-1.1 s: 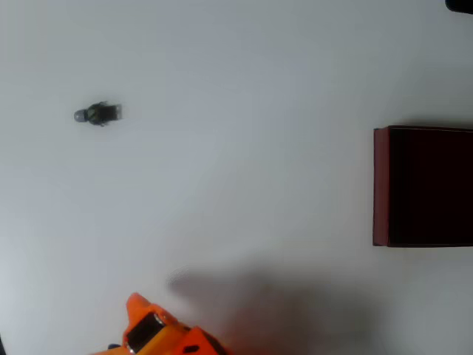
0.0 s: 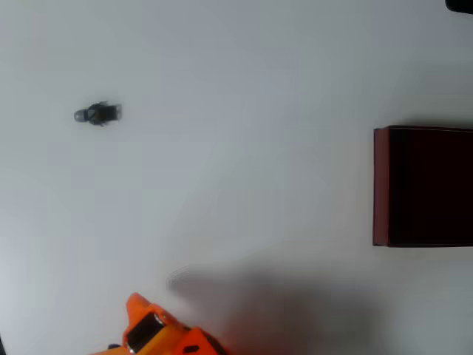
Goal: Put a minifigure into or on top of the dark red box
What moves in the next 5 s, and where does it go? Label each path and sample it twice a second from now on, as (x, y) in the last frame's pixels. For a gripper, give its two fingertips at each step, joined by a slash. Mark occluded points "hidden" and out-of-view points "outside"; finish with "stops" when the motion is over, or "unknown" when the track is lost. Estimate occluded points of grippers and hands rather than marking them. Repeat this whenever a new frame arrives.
gripper: (137, 296)/(137, 296) (142, 291)/(142, 291) (103, 290)/(101, 276) (64, 251)/(61, 220) (91, 192)/(90, 161) (106, 155)/(101, 124) (108, 137)/(103, 108) (96, 124)/(92, 94) (99, 123)/(94, 94) (105, 129)/(100, 101) (112, 126)/(109, 103)

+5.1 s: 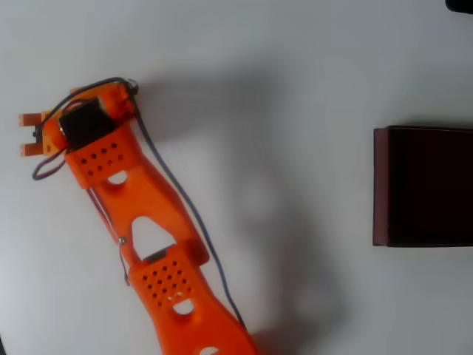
dark minifigure with gray helmet: hidden hidden hidden hidden hidden (455, 212) (453, 206) (452, 203) stops
gripper: (112, 126)/(110, 108) (112, 129)/(111, 122) (180, 144)/(181, 135) (324, 241)/(330, 235) (419, 237)/(427, 234) (454, 217)/outside (356, 222)/(381, 200) (172, 276)/(165, 259) (154, 293)/(154, 293) (149, 297)/(149, 297) (149, 298)/(149, 298)

